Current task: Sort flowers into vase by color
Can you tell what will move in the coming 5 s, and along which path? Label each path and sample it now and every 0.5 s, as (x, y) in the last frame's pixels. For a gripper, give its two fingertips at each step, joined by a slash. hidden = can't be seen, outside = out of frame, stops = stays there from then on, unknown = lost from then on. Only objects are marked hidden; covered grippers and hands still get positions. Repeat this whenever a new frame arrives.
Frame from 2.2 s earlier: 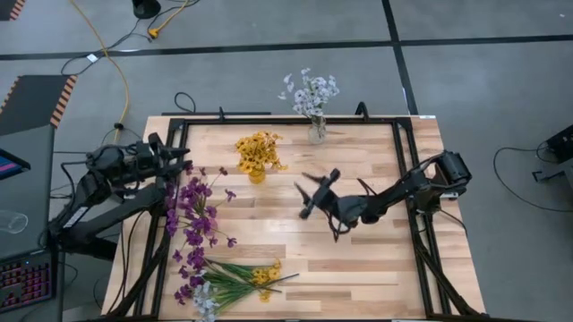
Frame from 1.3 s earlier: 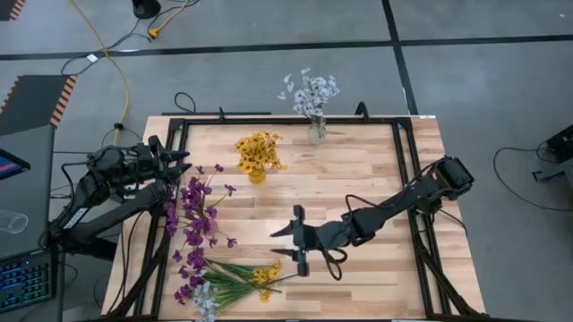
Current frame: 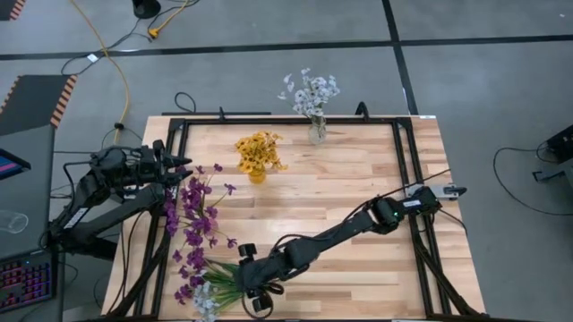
white flower bunch: (226, 296) (226, 296) (226, 296) (226, 296) (226, 295) (225, 296) (221, 296) (225, 290) (252, 276) (273, 250) (289, 220)
robot's right gripper: (238, 293)/(234, 279) (247, 298)/(244, 285) (242, 301)/(239, 287) (240, 299)/(237, 285) (246, 296)/(243, 284) (246, 293)/(245, 289) (241, 292)/(241, 289) (247, 283)/(246, 281) (275, 267)/(274, 265) (297, 239)/(296, 237) (311, 214)/(310, 212)

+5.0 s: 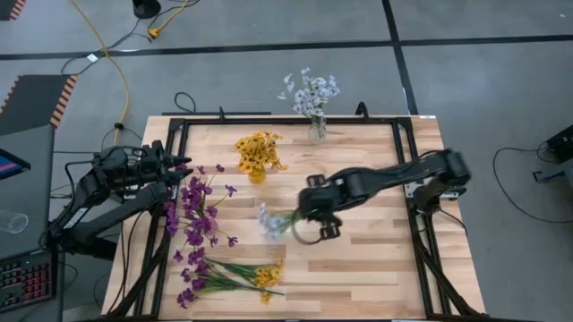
white flower bunch: (289, 220) (307, 158) (343, 116) (336, 97) (325, 83) (318, 82) (310, 86) (302, 92) (297, 97) (302, 96) (310, 99)
glass vase with white flowers: (313, 106) (313, 106) (313, 106) (313, 106) (312, 106) (311, 106) (310, 104) (313, 101) (321, 102) (324, 105) (328, 110)
robot's right gripper: (311, 214)/(310, 212) (323, 169)/(324, 167) (337, 127)/(339, 126) (327, 102)/(328, 101) (319, 89)/(321, 87) (316, 89)/(318, 88) (308, 91)/(310, 89) (303, 101)/(305, 99) (303, 106)/(304, 105) (305, 107)/(307, 106) (312, 110)/(314, 109)

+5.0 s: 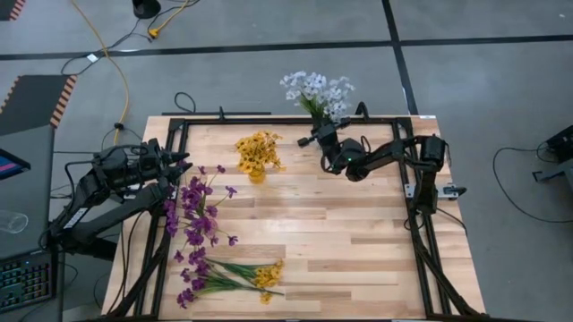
white flower bunch: (310, 99) (306, 102) (308, 105) (308, 106) (306, 109) (306, 112) (307, 115) (308, 118) stops
robot's right gripper: (312, 110)/(314, 109) (310, 114)/(312, 113) (312, 119)/(314, 118) (312, 120)/(314, 118) (310, 123)/(312, 121) (307, 125)/(314, 121) (304, 130)/(311, 125) (303, 131)/(313, 124) (300, 128)/(311, 120) (298, 130)/(309, 122) (297, 133)/(307, 124)

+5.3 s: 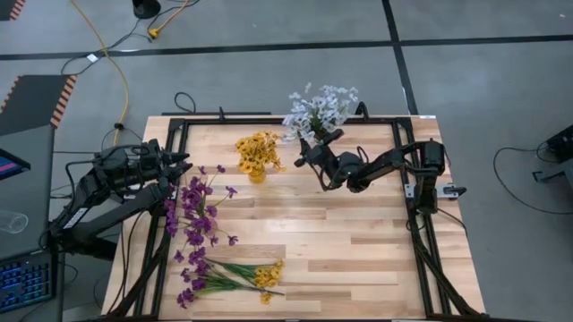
robot's left gripper: (190, 156)/(193, 165) (190, 156)/(193, 165) (190, 156)/(193, 165) (190, 156)/(193, 165) (190, 156)/(193, 165) (188, 151)/(191, 160) (170, 148)/(172, 158) (174, 168)/(175, 177) (180, 171)/(181, 181) stops
robot's right gripper: (298, 131)/(309, 122) (298, 132)/(309, 123) (303, 131)/(314, 124) (303, 133)/(315, 126) (304, 144)/(316, 137) (304, 163)/(316, 156) (295, 195)/(306, 184) (274, 227)/(280, 213) (260, 236)/(263, 221) (260, 243)/(263, 228) (232, 264)/(234, 247)

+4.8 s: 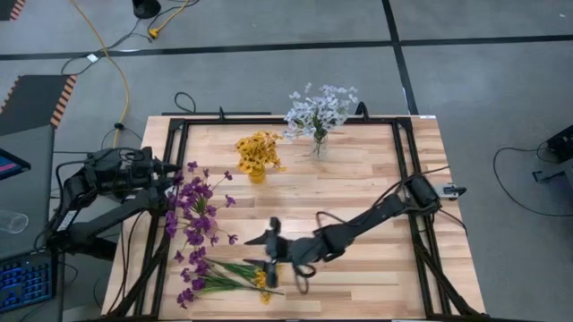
yellow flower bunch: (253, 275) (253, 275) (253, 275) (253, 275) (253, 274) (252, 272) (253, 270) (258, 264) (267, 254) (276, 243) (286, 234)
robot's right gripper: (243, 259)/(245, 242) (233, 263)/(235, 248) (245, 274)/(247, 259) (248, 281)/(249, 267) (252, 281)/(253, 267) (253, 277)/(254, 266) (254, 272)/(254, 270) (258, 262)/(259, 260) (271, 242)/(272, 240) (283, 241)/(284, 239) (298, 234)/(299, 233)

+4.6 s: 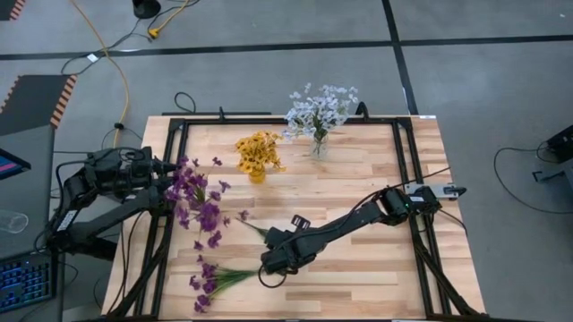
yellow flower bunch: (278, 241) (286, 232) (280, 221) (253, 204) (242, 197) (236, 196) (233, 195) (232, 190) (230, 186) stops
robot's left gripper: (181, 168)/(184, 177) (181, 168)/(184, 177) (182, 163)/(185, 172) (197, 165)/(199, 174) (197, 166)/(198, 175) (196, 167)/(196, 178) (195, 168)/(195, 178) (196, 160)/(197, 170) (192, 145)/(196, 156) (195, 148)/(198, 159) (194, 154)/(196, 164)
robot's right gripper: (284, 241)/(285, 239) (301, 231)/(302, 230) (289, 220)/(290, 218) (260, 207)/(261, 206) (243, 196)/(245, 194) (233, 194)/(234, 193) (227, 192)/(228, 191) (228, 186)/(229, 185) (228, 184)/(229, 183) (224, 180)/(225, 179) (224, 182)/(225, 181)

